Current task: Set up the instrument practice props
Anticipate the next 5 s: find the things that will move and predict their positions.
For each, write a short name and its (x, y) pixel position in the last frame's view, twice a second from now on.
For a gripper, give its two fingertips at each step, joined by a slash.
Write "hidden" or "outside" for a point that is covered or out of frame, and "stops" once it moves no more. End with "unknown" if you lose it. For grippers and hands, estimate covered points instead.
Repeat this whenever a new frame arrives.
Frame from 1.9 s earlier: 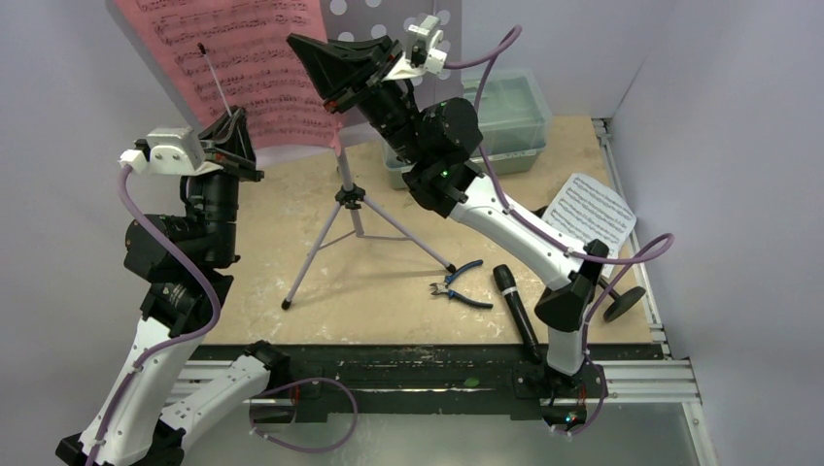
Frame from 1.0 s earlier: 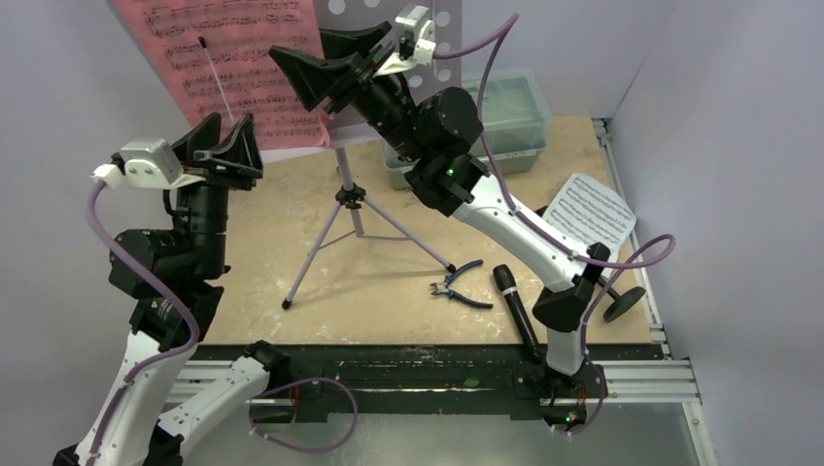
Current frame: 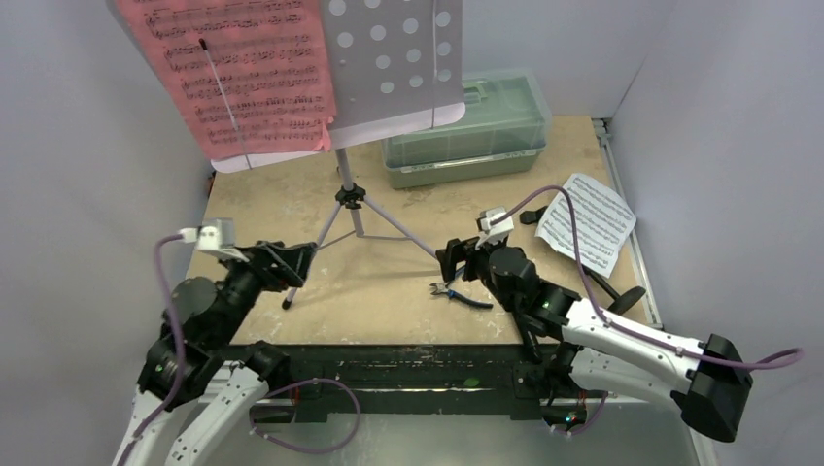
white sheet music page: (586, 221) (586, 221) (586, 221) (586, 220) (575, 214) (523, 203) (450, 237) (412, 276) (408, 280) (405, 284) (404, 272)
robot's left gripper: (283, 242)/(314, 242) (323, 243)/(354, 252) (318, 238)/(349, 253) (319, 240)/(348, 258) (322, 240)/(350, 260) (324, 238)/(353, 256) (332, 253)/(357, 255) (351, 279)/(370, 265) (353, 276)/(373, 266) (378, 275)/(386, 275) (389, 266)/(389, 266)
robot's right gripper: (438, 250)/(472, 239) (478, 220)/(512, 226) (523, 196)/(559, 209) (544, 228)/(567, 227) (554, 230)/(554, 230) (496, 213)/(496, 213) (433, 259)/(433, 259) (392, 307)/(392, 307) (381, 322)/(381, 322) (378, 323)/(378, 323) (381, 322)/(387, 308)

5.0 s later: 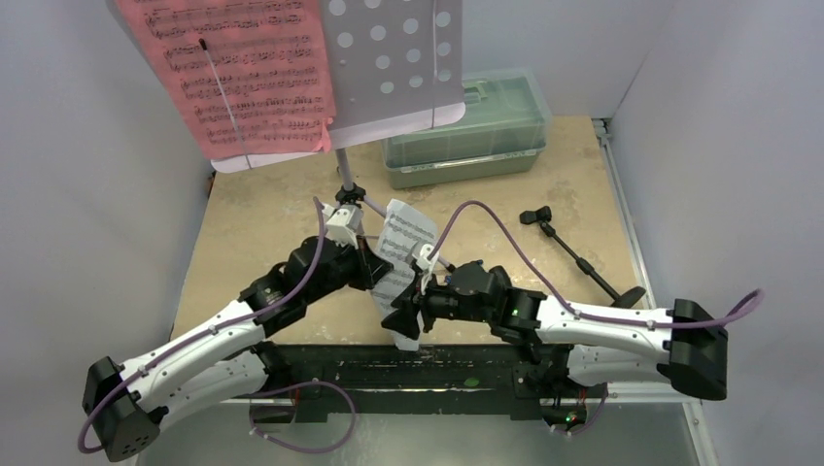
white sheet music page: (404, 270) (411, 246) (412, 197) (387, 164) (355, 149) (358, 170) (370, 180) (372, 186) (367, 188) (362, 181) (308, 135)
robot's left gripper: (391, 265)/(392, 265) (397, 240)/(398, 240) (386, 208)/(386, 209) (349, 150)/(350, 151) (316, 166)/(317, 167) (323, 182)/(324, 183) (342, 191)/(342, 192) (333, 192)/(334, 194) (309, 176)/(318, 193) (327, 170)/(328, 171) (260, 135)/(261, 136)
robot's right gripper: (382, 322)/(391, 304) (408, 281)/(432, 248) (457, 235)/(492, 208) (454, 183)/(493, 152) (428, 147)/(458, 118) (424, 181)/(418, 151) (426, 171)/(419, 159) (425, 166)/(425, 165) (423, 175)/(423, 175) (428, 169)/(423, 146) (422, 65)/(443, 56)

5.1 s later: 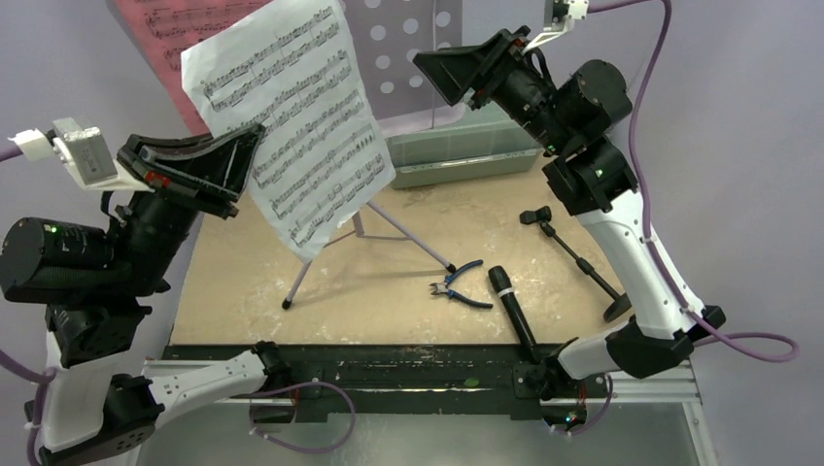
white sheet music page: (294, 122) (360, 90) (331, 70) (349, 62) (367, 60) (385, 60) stops
robot's left gripper: (261, 120)/(263, 121) (319, 77)/(321, 78) (274, 29)/(276, 29) (305, 7)/(307, 8) (309, 7)/(311, 7) (329, 9)/(331, 9) (325, 26)/(348, 29) (233, 68)/(283, 81) (259, 211)/(290, 227) (282, 260)/(312, 271) (295, 261)/(327, 267)
robot's right gripper: (419, 53)/(441, 48) (423, 37)/(431, 36) (426, 33)/(426, 33) (426, 35)/(426, 35) (430, 39)/(430, 39) (427, 41)/(428, 41) (429, 62)/(447, 50) (484, 146)/(514, 129) (420, 222)/(447, 214) (386, 228)/(403, 219) (381, 218)/(388, 213)

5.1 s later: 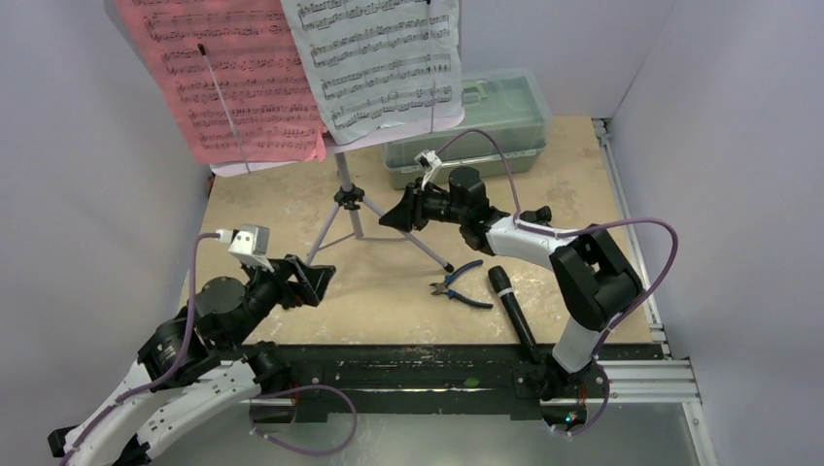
white sheet music page: (380, 59) (332, 60) (289, 61) (252, 62) (241, 62) stops
pink sheet music page: (232, 75) (187, 73) (149, 73) (115, 73) (106, 73) stops
lilac tripod music stand: (333, 136) (300, 139) (268, 139) (240, 139) (232, 139) stops
black round-base microphone stand: (585, 266) (585, 266) (585, 266) (585, 266) (585, 266) (585, 266) (585, 266) (585, 266) (571, 262) (547, 253) (506, 240)
robot's left gripper: (301, 260)/(334, 266) (298, 260)/(330, 265) (297, 260)/(328, 265) (297, 259)/(328, 264) (296, 259)/(327, 264) (304, 261)/(329, 276) (394, 267)/(410, 296) (377, 261)/(394, 296) (375, 262)/(392, 296) (376, 259)/(395, 292) (368, 254)/(391, 284)
robot's right gripper: (379, 220)/(384, 217) (355, 227)/(356, 226) (324, 224)/(324, 223) (300, 227)/(301, 226) (314, 239)/(321, 231) (416, 217)/(440, 213) (528, 209)/(561, 226) (527, 211)/(558, 224) (525, 206)/(544, 212) (507, 211)/(517, 214) (452, 198)/(458, 198)

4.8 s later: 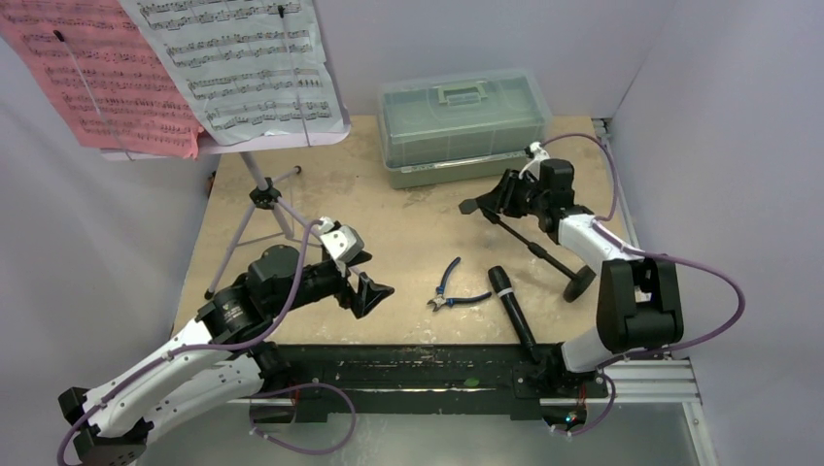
black round-base microphone stand: (533, 248) (474, 230) (406, 229) (433, 238) (428, 224) (430, 207) (434, 204) (444, 208) (456, 210) stops
robot's right gripper: (481, 201)/(489, 203) (431, 185)/(434, 184) (410, 170)/(407, 170) (411, 185)/(411, 185) (416, 166)/(416, 165) (422, 141)/(422, 140) (427, 157)/(427, 155) (441, 165)/(447, 159) (465, 187)/(489, 189) (479, 235)/(510, 242) (480, 284)/(511, 285)

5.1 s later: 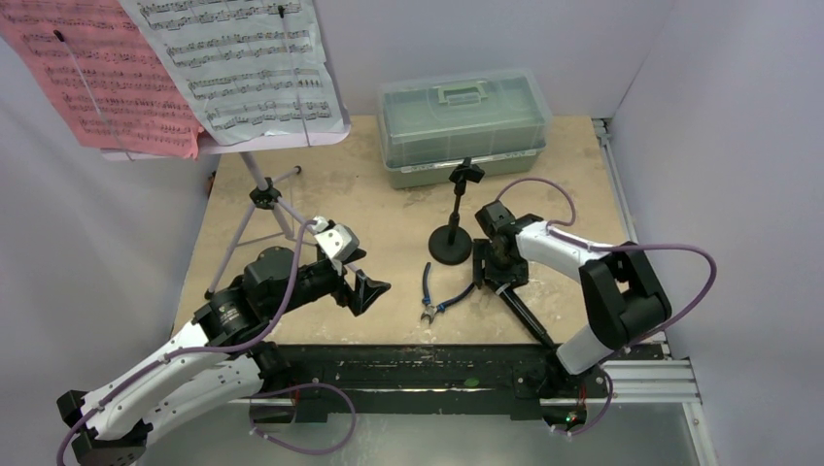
black handheld microphone: (516, 305) (506, 302) (493, 277) (460, 294) (442, 303) (437, 306) (435, 305) (434, 305) (412, 276) (400, 261) (403, 245)
robot's left gripper: (366, 253)/(390, 284) (367, 254)/(390, 284) (367, 252)/(390, 282) (393, 255)/(406, 273) (428, 273)/(436, 286) (417, 264)/(433, 276) (417, 264)/(435, 273) (422, 264)/(433, 270) (393, 230)/(406, 238) (378, 211)/(393, 217) (392, 223)/(416, 235)
robot's right gripper: (481, 286)/(510, 286) (495, 269)/(513, 272) (473, 247)/(488, 245) (438, 271)/(446, 264) (424, 284)/(432, 274) (418, 291)/(425, 279) (413, 294)/(419, 280) (408, 296)/(415, 281) (408, 297)/(423, 268) (404, 299)/(407, 288) (405, 290)/(410, 279)

